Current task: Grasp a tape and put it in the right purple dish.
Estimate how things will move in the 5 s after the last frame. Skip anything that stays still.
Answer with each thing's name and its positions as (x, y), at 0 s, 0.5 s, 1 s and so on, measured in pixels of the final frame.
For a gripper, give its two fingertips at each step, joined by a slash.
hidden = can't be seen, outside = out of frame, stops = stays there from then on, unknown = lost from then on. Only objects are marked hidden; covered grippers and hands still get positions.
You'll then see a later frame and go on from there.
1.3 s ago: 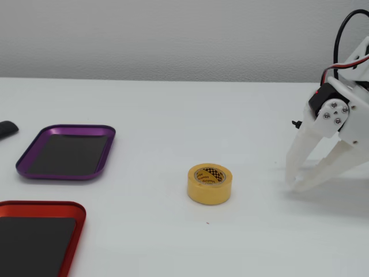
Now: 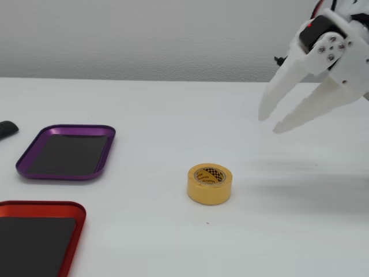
yellow tape roll: (209, 184) (209, 184) (209, 184) (214, 184) (225, 183) (237, 182) (239, 182) (239, 181) (232, 165) (171, 150) (109, 134)
white robot gripper: (261, 119)/(276, 131) (226, 157)/(273, 163) (209, 170)/(260, 173) (206, 180)/(259, 182) (205, 169)/(259, 172) (205, 158)/(258, 161) (210, 158)/(258, 160) (212, 179)/(259, 182) (223, 162)/(244, 165) (161, 145)/(183, 151) (100, 128)/(121, 137)

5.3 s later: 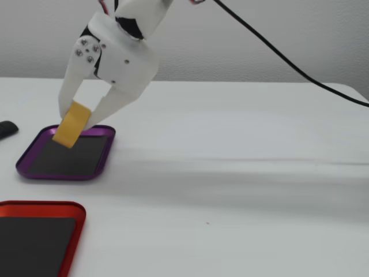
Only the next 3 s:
yellow tape roll: (72, 125) (90, 148) (92, 148) (89, 152) stops
white robot gripper: (63, 118)/(84, 129) (70, 133)/(97, 141) (55, 81)/(96, 102) outside outside (244, 129)/(282, 151) (263, 159)/(299, 179)

